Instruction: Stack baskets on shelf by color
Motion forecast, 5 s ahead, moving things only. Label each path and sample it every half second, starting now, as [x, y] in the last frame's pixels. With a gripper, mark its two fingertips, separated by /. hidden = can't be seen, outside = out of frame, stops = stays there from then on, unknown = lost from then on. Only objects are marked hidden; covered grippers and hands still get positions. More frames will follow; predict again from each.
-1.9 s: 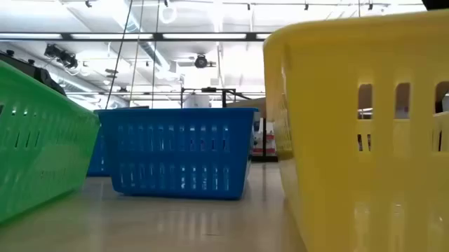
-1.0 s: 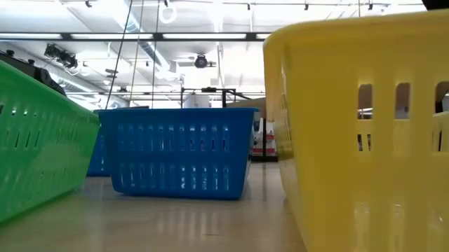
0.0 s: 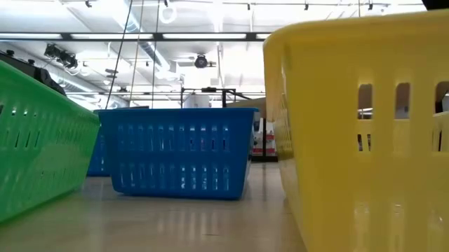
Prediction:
yellow plastic basket: [375, 140] [375, 140] [375, 140] [375, 140] [375, 140] [375, 140] [375, 140] [375, 140] [371, 143] [356, 154] [356, 154]
robot's right gripper: outside outside outside outside outside outside [345, 36]/[339, 44] [368, 93]/[346, 102] [343, 144]/[327, 131] [335, 113]/[331, 99] [357, 76]/[339, 88]

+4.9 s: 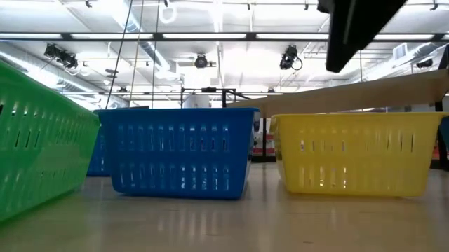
yellow plastic basket: [356, 154] [356, 154] [349, 150] [323, 80] [309, 27] [345, 40] [381, 54] [402, 60] [397, 57] [389, 60] [391, 60]
robot's right gripper: [352, 57]/[333, 76] [385, 154]/[362, 144] [370, 153]/[369, 153] [330, 44]/[330, 44] [316, 29]/[316, 29] [370, 35]/[370, 36] [414, 59]/[414, 59] [416, 58]/[416, 59] [390, 27]/[390, 33] [403, 39]/[403, 42] [408, 39]/[410, 42]

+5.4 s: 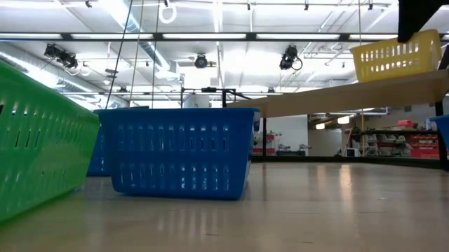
blue plastic basket: [178, 153] [178, 153] [178, 153] [178, 153] [178, 153] [178, 153] [178, 153] [178, 153] [178, 153] [196, 148] [214, 143]
robot's right gripper: [405, 40]/[406, 41] [411, 40]/[412, 41] [410, 39]/[412, 42] outside outside [229, 29]/[225, 49] [225, 80]/[222, 92] [223, 99]/[221, 108] [217, 98]/[216, 107] [218, 89]/[221, 106] [235, 165]/[233, 160]

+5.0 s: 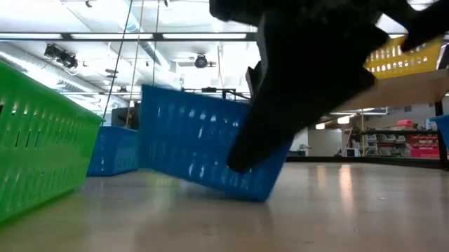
blue plastic basket: [214, 143] [234, 119] [254, 58] [286, 38] [317, 54] [325, 68] [325, 74] stops
robot's left gripper: outside outside outside outside outside outside outside outside outside [156, 52]/[156, 49] [155, 108]/[158, 107]
robot's right gripper: [235, 165]/[233, 160] [254, 95]/[253, 96] [263, 11]/[263, 12] outside [324, 27]/[324, 27] [321, 38]/[323, 38] [318, 50]/[319, 49] [312, 41]/[314, 43] outside [285, 50]/[280, 56] [288, 89]/[280, 87]

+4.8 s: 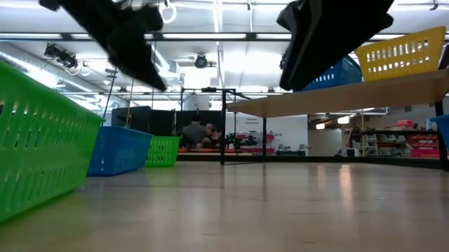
green plastic basket: [155, 151] [155, 151] [155, 151] [159, 132] [195, 71] [230, 37] [248, 56] [254, 70] [257, 74] [264, 82] [266, 82]
blue plastic basket: [109, 150] [109, 150] [104, 134] [100, 150] stops
robot's left gripper: [162, 95]/[164, 94] [159, 124]/[163, 123] [157, 153]/[156, 155] [165, 125]/[165, 125] [192, 68]/[191, 69] [233, 25]/[233, 26] [242, 61]/[241, 61] [244, 70]/[244, 70] [249, 69]/[249, 69] [255, 79]/[255, 80] [258, 78]/[255, 80]
robot's right gripper: [295, 91]/[287, 90] [296, 95]/[286, 92] [297, 108]/[289, 103] [299, 108]/[290, 104] [299, 108]/[290, 104] [294, 109]/[287, 105] [304, 111]/[297, 108] [319, 42]/[312, 46] outside outside outside

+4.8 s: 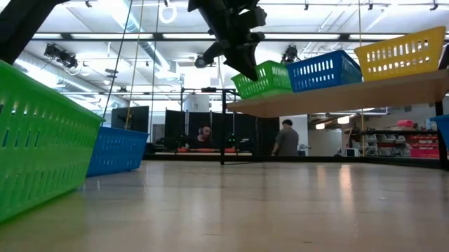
blue plastic basket: [99, 150] [99, 150] [99, 150] [99, 150] [99, 150] [99, 150] [99, 150] [98, 150] [119, 142] [174, 57] [203, 43]
robot's left gripper: [257, 78]/[255, 79] [259, 77]/[255, 79] [254, 70]/[251, 73] [239, 27]/[237, 29] [165, 36]/[156, 31] [92, 77]/[71, 70] [48, 121]/[15, 117] [49, 142]/[19, 143] [44, 129]/[41, 129] [104, 37]/[101, 37] [159, 41]/[157, 41]

